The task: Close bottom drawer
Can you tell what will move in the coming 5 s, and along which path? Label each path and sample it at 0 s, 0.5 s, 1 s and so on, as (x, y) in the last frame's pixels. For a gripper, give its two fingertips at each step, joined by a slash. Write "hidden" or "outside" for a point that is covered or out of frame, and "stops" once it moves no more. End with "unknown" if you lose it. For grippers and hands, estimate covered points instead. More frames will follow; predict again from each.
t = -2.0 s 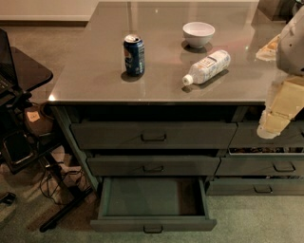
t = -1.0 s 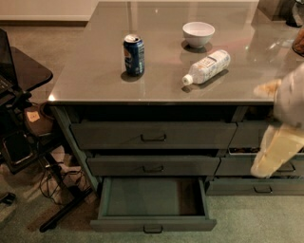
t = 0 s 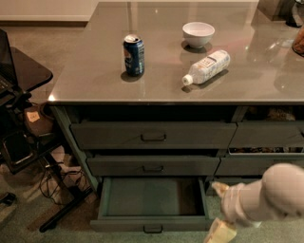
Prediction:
robot gripper: (212, 184)/(208, 241) (209, 198)/(204, 241) (207, 202)/(201, 241) (208, 210)/(201, 241) (207, 214)/(198, 241) (206, 217)/(193, 241) outside outside outside outside outside

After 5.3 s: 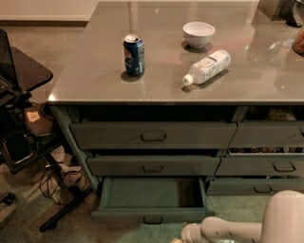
dark gray drawer with black handle: (153, 199) (153, 198) (153, 196) (153, 194) (153, 192) (153, 191) (153, 189) (153, 187) (153, 186) (153, 185) (153, 183)
robot gripper: (185, 223)/(166, 241) (177, 218)/(158, 241) (175, 215)/(156, 241) (165, 210)/(145, 241) (158, 206)/(140, 241) (171, 203)/(151, 235) (179, 199)/(158, 229) (183, 196)/(161, 224) (190, 200)/(167, 224) (191, 193)/(165, 217) (189, 189)/(163, 212)

